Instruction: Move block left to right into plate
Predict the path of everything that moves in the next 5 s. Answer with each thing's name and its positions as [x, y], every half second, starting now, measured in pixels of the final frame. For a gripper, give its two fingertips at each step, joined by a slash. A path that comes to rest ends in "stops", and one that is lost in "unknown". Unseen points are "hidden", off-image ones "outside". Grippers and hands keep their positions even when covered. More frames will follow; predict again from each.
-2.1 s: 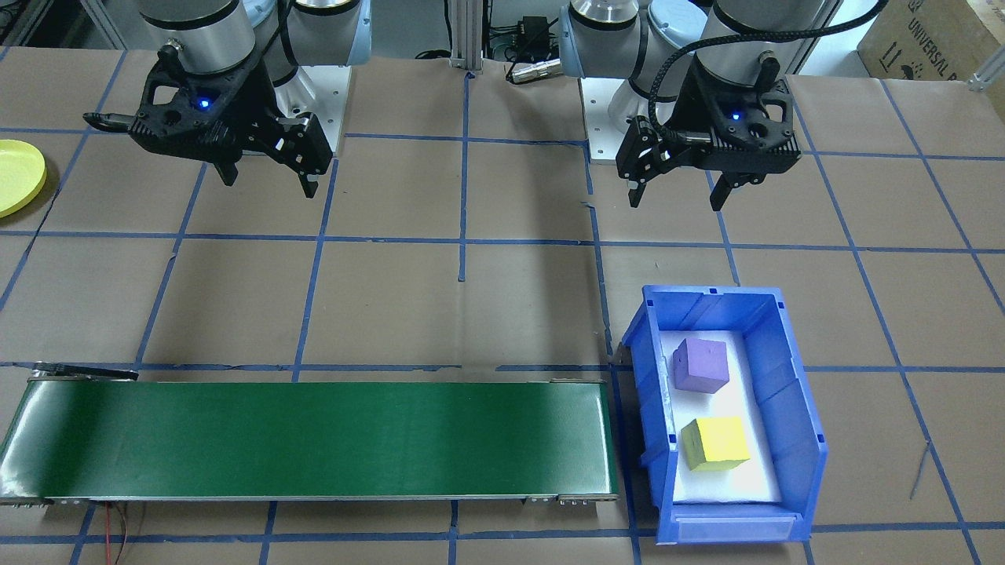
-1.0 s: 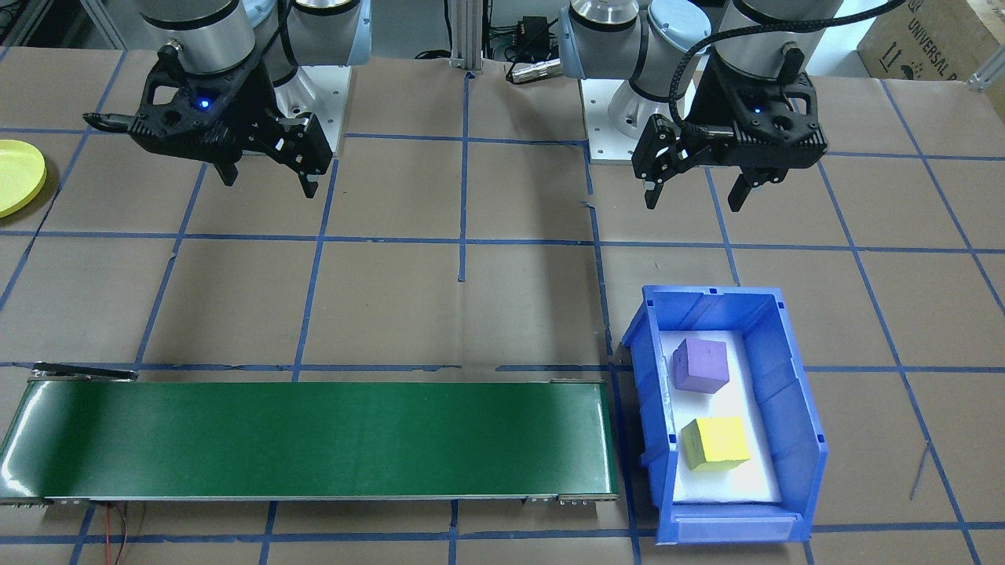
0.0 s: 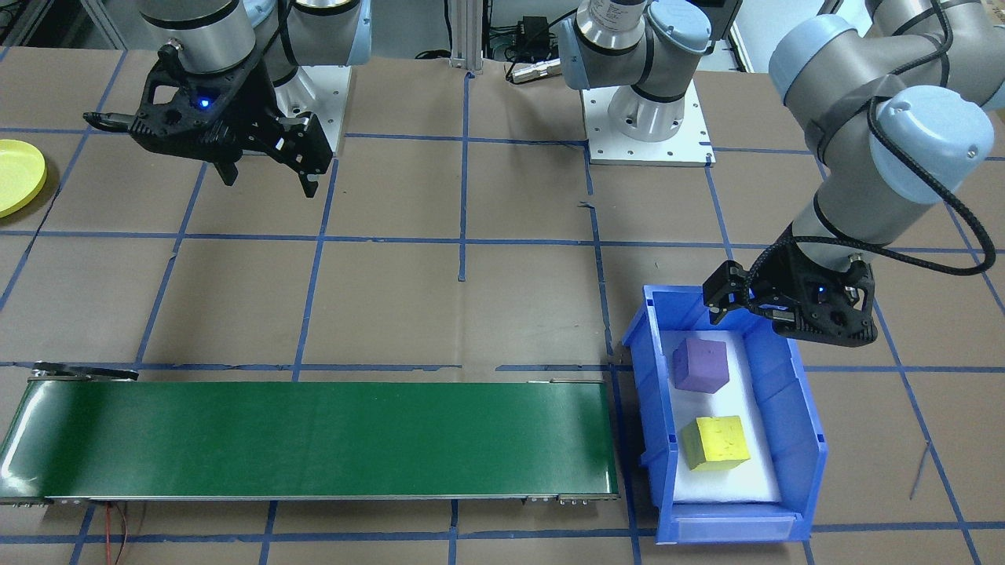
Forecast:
purple block: [700, 364] [700, 364] [700, 364] [708, 366] [722, 369] [734, 373] [679, 393] [623, 413] [568, 433] [546, 436] [524, 439]
robot's left gripper: [786, 330]/[715, 321] [780, 357]/[714, 347] [763, 373]/[702, 363] [739, 372]/[684, 363] [711, 365]/[690, 361] [746, 363]/[722, 360] [733, 342]/[704, 338] [620, 390]/[594, 386] [603, 420]/[536, 411] [610, 414]/[540, 405] [711, 381]/[637, 379]

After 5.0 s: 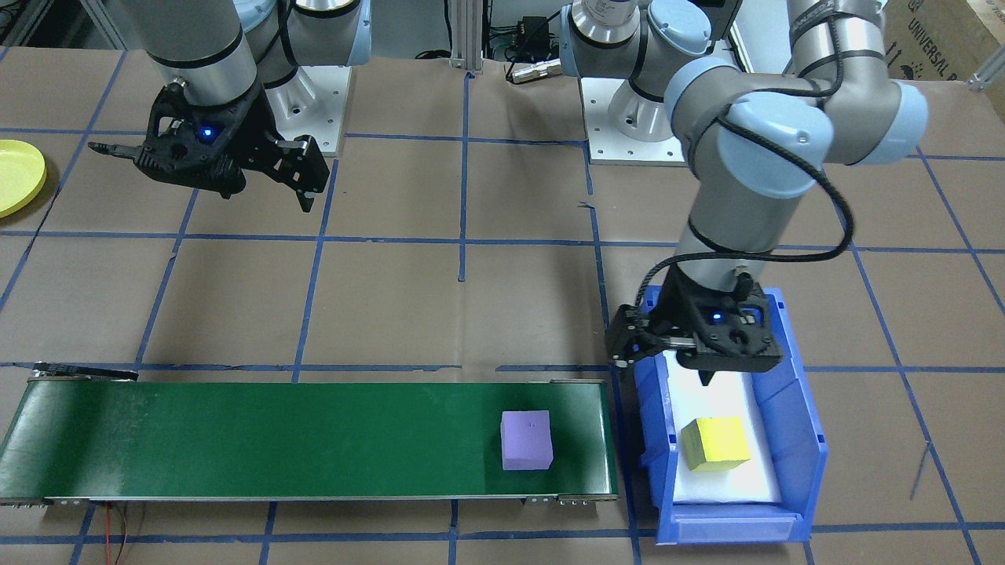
purple block: [526, 439] [501, 439] [476, 439] [449, 439] [424, 439] [398, 439] [373, 439] [348, 439] [322, 439] [299, 439] [273, 440]
yellow block: [714, 443] [714, 443] [714, 443] [714, 443] [716, 443] [719, 444] [713, 427] [705, 405] [612, 407] [574, 424] [554, 432]
robot's left gripper: [698, 383]/[625, 380] [784, 385]/[714, 385] [774, 412]/[708, 412] [765, 430]/[701, 430] [753, 444]/[695, 444] [729, 453]/[706, 453] [749, 451]/[724, 450] [735, 417]/[705, 413] [611, 404]/[583, 398] [602, 434]/[539, 421] [605, 438]/[538, 426]
robot's right gripper: [305, 206]/[231, 194] [290, 229]/[216, 213] [260, 279]/[187, 262] [188, 348]/[122, 339] [188, 397]/[132, 395] [181, 399]/[128, 400] [177, 396]/[123, 401] [173, 401]/[124, 408] [173, 404]/[126, 412] [174, 405]/[127, 412] [164, 413]/[115, 420]

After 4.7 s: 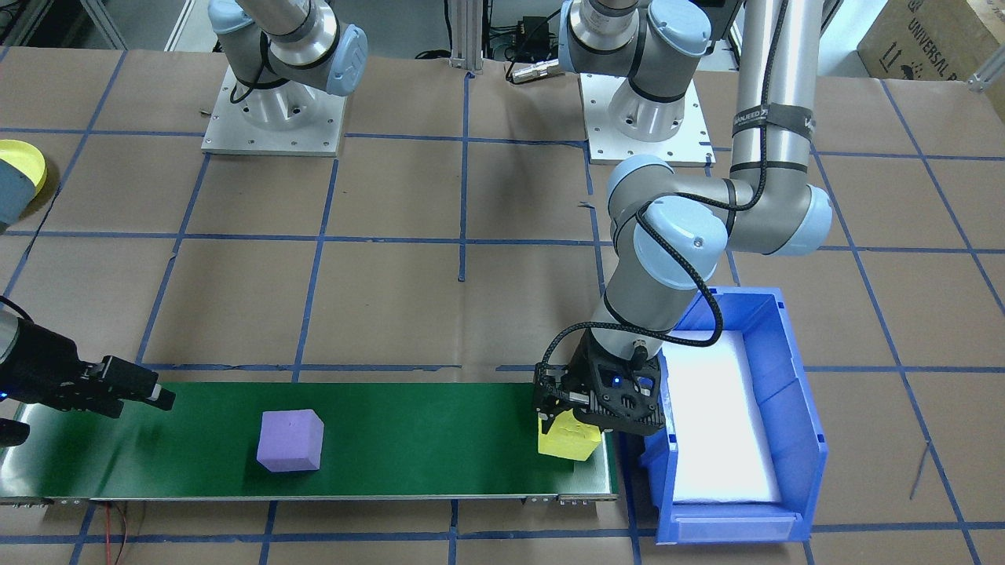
purple block: [291, 439] [264, 440] [237, 441] [212, 441] [186, 441] [163, 441] [142, 442] [120, 442] [97, 440] [85, 439] hidden
yellow block: [570, 432] [545, 432] [520, 433] [496, 433] [472, 433] [448, 433] [424, 433] [401, 433] [377, 433] [355, 433] [336, 433]
robot's left gripper: [602, 437]/[536, 424] [620, 428]/[550, 417] [703, 291]/[626, 288] [762, 169]/[686, 174] [762, 162]/[686, 168] [766, 160]/[690, 166] [768, 159]/[692, 166] [768, 159]/[692, 165] [767, 159]/[691, 165] [762, 165]/[686, 171] [757, 168]/[681, 173]
robot's right gripper: [172, 405]/[125, 413] [160, 421]/[110, 428] [153, 428]/[103, 435] [153, 425]/[101, 433] [156, 425]/[105, 433] [156, 424]/[106, 432] [158, 425]/[108, 432] [161, 427]/[116, 434] [139, 430]/[121, 430] [82, 410]/[65, 408] outside

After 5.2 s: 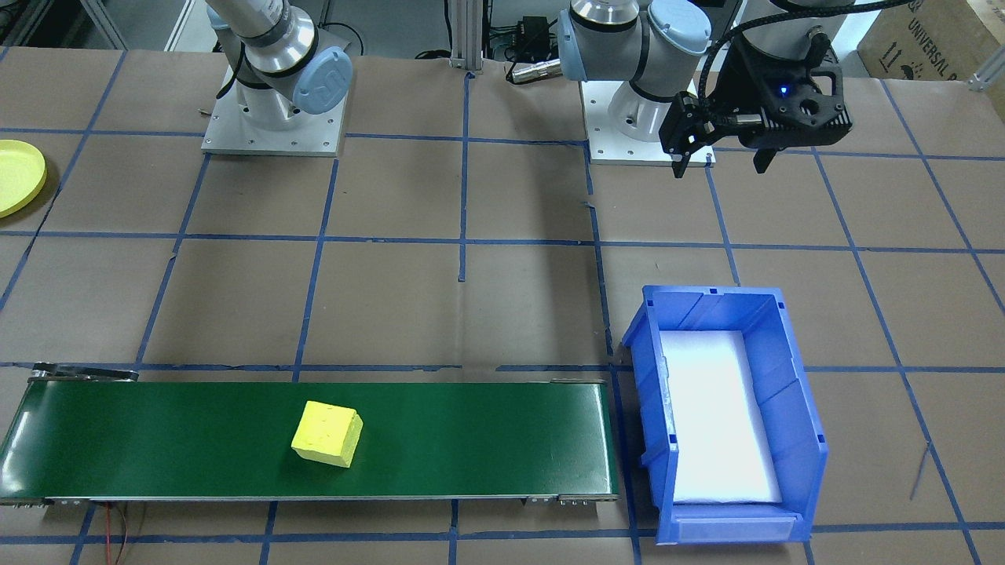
yellow block: [327, 433] [299, 433] [272, 433] [245, 433] [218, 433] [192, 433] [170, 433] [149, 433] [133, 434] [118, 435] [100, 431]
robot's left gripper: [755, 169]/[679, 174] [748, 174]/[672, 178] [718, 186]/[644, 185] stops
robot's right gripper: outside outside outside outside outside [81, 400]/[38, 395] [105, 415]/[69, 410] [123, 427]/[86, 425] [134, 431]/[96, 428] [138, 444]/[110, 441] [128, 437]/[107, 434]

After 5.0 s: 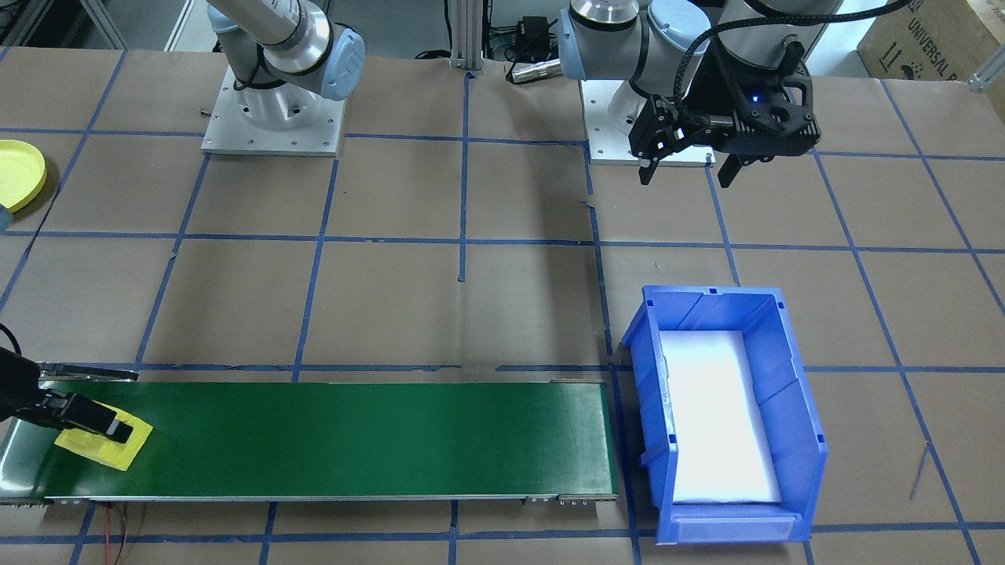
yellow block: [104, 436] [62, 369] [20, 301] [0, 250] [1, 214] [1, 178] [2, 160] stops
robot's right gripper: [130, 439]/[109, 436] [82, 380]/[56, 376] outside outside outside outside outside outside outside [85, 117]/outside [225, 123]/[140, 115]

